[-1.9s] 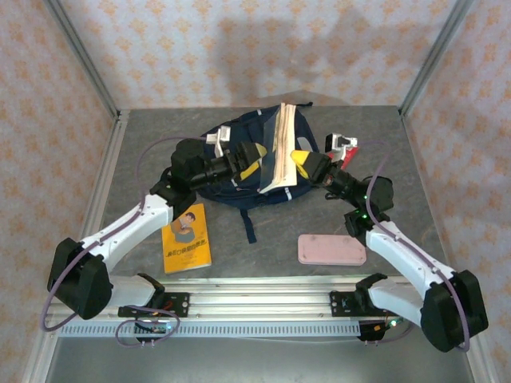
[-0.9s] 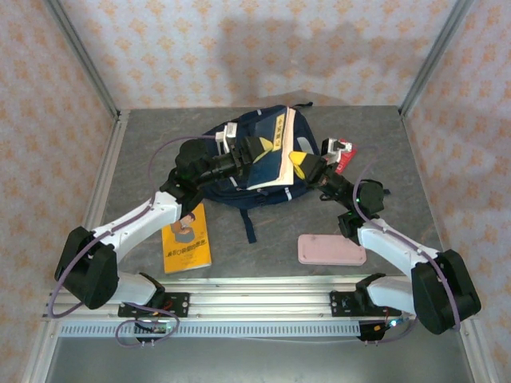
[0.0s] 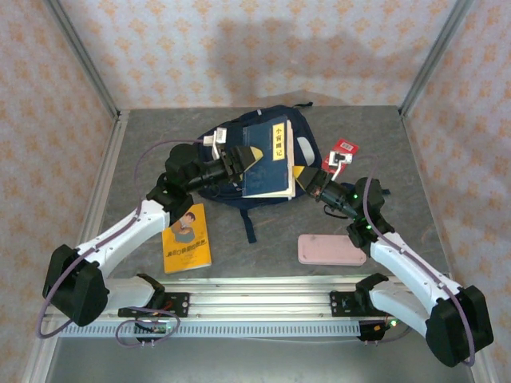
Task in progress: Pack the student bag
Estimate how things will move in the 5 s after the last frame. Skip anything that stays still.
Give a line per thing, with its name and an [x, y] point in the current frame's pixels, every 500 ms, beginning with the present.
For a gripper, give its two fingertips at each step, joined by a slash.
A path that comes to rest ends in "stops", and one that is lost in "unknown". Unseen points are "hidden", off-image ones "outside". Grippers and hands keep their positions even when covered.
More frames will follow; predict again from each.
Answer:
dark blue book: [267, 158] [265, 162] [262, 162] [267, 167] [283, 161] [290, 148] [290, 152] [291, 155] [273, 154] [212, 160] [153, 167]
robot's left gripper: [257, 162]/[261, 154] [257, 160]/[257, 159] [252, 160]/[253, 159] [259, 165]/[259, 165] [253, 163]/[259, 155] [263, 172]/[269, 162] [270, 167]/[274, 161] [278, 163]/[280, 159] [278, 163]/[279, 162] [199, 162]/[201, 161] [145, 181]/[148, 179]
robot's right gripper: [293, 169]/[293, 169] [292, 168]/[293, 169] [289, 159]/[299, 163] [277, 152]/[278, 155] [296, 149]/[296, 150] [307, 140]/[307, 141] [307, 149]/[307, 150] [308, 151]/[308, 152] [308, 153]/[309, 159] [280, 148]/[293, 155] [228, 161]/[244, 161]

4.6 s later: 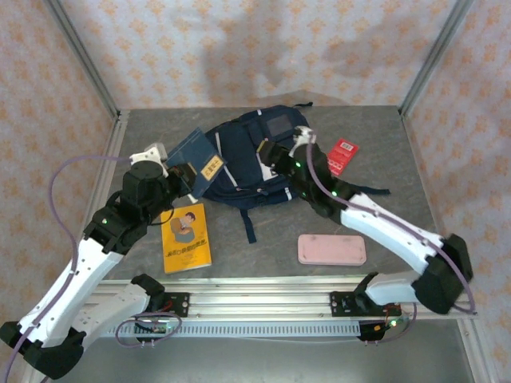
dark blue book: [194, 164] [143, 168] [151, 171] [157, 171] [174, 169] [206, 163] hidden hidden hidden hidden hidden
navy backpack: [254, 157] [254, 157] [254, 157] [255, 157] [259, 156] [264, 155] [262, 153] [257, 152] [258, 150] [260, 149] [259, 157]
robot's left gripper: [189, 168]/[191, 167] [140, 180]/[143, 179] [149, 179]/[151, 177] [149, 179]/[152, 177] [164, 177]/[167, 176] [203, 165]/[204, 164] [229, 159]/[230, 157] [256, 148]/[257, 146] [246, 153]/[255, 138] [199, 163]/[209, 147] [184, 159]/[198, 146]
robot's right gripper: [265, 145]/[279, 150] [225, 164]/[242, 163] [210, 168]/[226, 163] [220, 172]/[221, 172] [242, 144]/[242, 144] [255, 142]/[256, 142] [254, 131]/[254, 131] [252, 131]/[252, 131] [252, 129]/[252, 129] [251, 129]/[251, 129] [235, 133]/[247, 136]

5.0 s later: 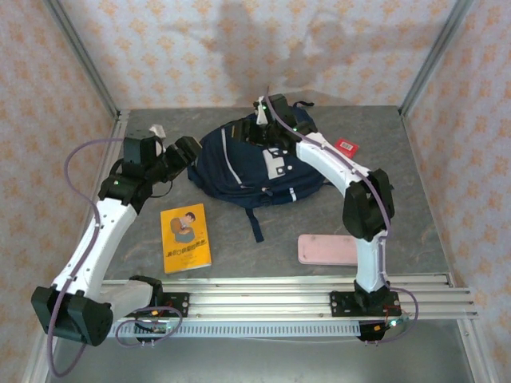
red flat packet: [340, 157] [340, 157] [340, 157] [342, 166] [340, 184] [335, 197] [335, 197] [328, 193] [321, 184] [316, 179] [315, 179]
robot's left gripper: [184, 159]/[198, 146] [202, 169]/[219, 163] [206, 173]/[224, 167] [208, 174]/[225, 169] stops
robot's right gripper: [235, 133]/[247, 136] [331, 124]/[340, 130] [337, 140]/[339, 142] [343, 152]/[343, 152] [351, 180]/[351, 180] [339, 187]/[352, 199] [349, 197]/[359, 212] [343, 191]/[348, 200] [338, 182]/[339, 187] [332, 174]/[332, 180] [338, 179]/[342, 185]

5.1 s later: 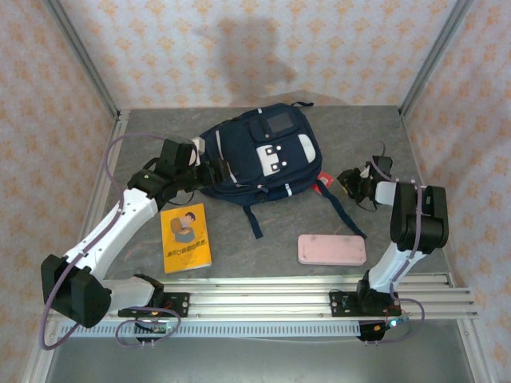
navy backpack: [255, 156] [255, 156] [254, 156] [251, 155] [245, 154] stops
red flat packet: [315, 179] [315, 179] [314, 178] [311, 176] [308, 170] [321, 165] [332, 164] [318, 156] [287, 159] [277, 164] [271, 166]
robot's left gripper: [209, 176]/[227, 170] [210, 176]/[227, 170] [210, 176]/[227, 171] [211, 177]/[228, 171] [211, 178]/[229, 172] [220, 177]/[238, 174] [246, 179]/[266, 183] [238, 176]/[264, 172] [247, 173]/[263, 162] [249, 167]/[256, 159] [253, 158]/[253, 158]
robot's right gripper: [338, 179]/[342, 185] [337, 177]/[340, 183] [328, 175]/[331, 180] [323, 166]/[324, 170] [317, 168]/[317, 168] [340, 161]/[340, 161] [351, 161]/[351, 161] [344, 154]/[344, 155] [315, 152]/[315, 152] [309, 158]/[309, 158] [305, 163]/[305, 164]

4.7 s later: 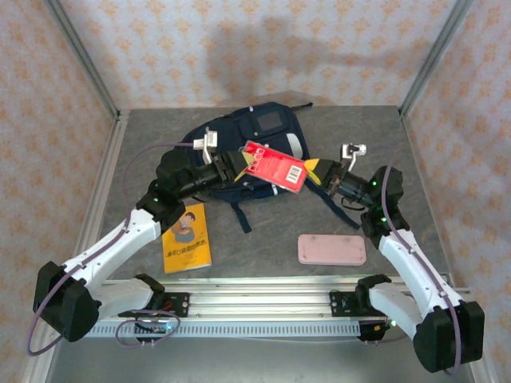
red flat packet: [275, 167] [269, 165] [267, 166] [267, 171] [261, 190] [259, 191] [258, 190] [245, 186] [183, 172] [132, 169] [136, 168]
robot's left gripper: [250, 162]/[253, 158] [248, 159]/[248, 158] [245, 159]/[245, 159] [233, 179]/[241, 171] [230, 191]/[239, 185] [235, 188]/[237, 185] [237, 191]/[239, 189] [235, 189]/[235, 189] [172, 178]/[172, 178] [128, 178]/[128, 178] [131, 178]/[131, 178]
robot's right gripper: [306, 164]/[306, 164] [303, 164]/[301, 172] [284, 177]/[284, 179] [286, 177]/[286, 177] [285, 193]/[285, 193] [284, 194]/[284, 194] [282, 192]/[282, 192] [284, 184]/[288, 187] [263, 161]/[275, 162] [201, 165]/[221, 157] [212, 167]/[213, 167]

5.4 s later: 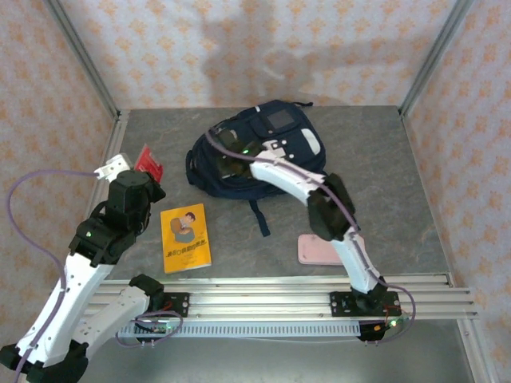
navy backpack: [258, 152] [281, 149] [282, 151] [283, 152] [283, 152] [286, 150] [288, 154] [294, 154] stops
red flat packet: [148, 167] [184, 170] [214, 166] [244, 162] hidden hidden hidden hidden hidden hidden hidden
pink pencil case: [331, 250] [331, 250] [331, 250] [331, 250] [331, 250] [331, 250] [331, 250] [331, 250] [331, 250] [323, 251] [308, 252]
robot's left gripper: [145, 175]/[145, 175] [179, 172]/[179, 172] [218, 164]/[218, 164] [244, 159]/[244, 159] [281, 153]/[281, 152] [268, 159]/[277, 145] [240, 168]/[253, 153] [207, 171]/[224, 159] [227, 208]/[247, 204] [251, 223]/[272, 224] [247, 218]/[268, 220]
robot's right gripper: [229, 163]/[230, 163] [273, 139]/[273, 139] [279, 138]/[279, 139] [278, 137]/[278, 137] [278, 136]/[278, 136] [283, 132]/[283, 132] [282, 144]/[282, 144] [285, 141]/[299, 144] [311, 166]/[327, 170] [351, 236]/[365, 249] [319, 220]/[331, 230]

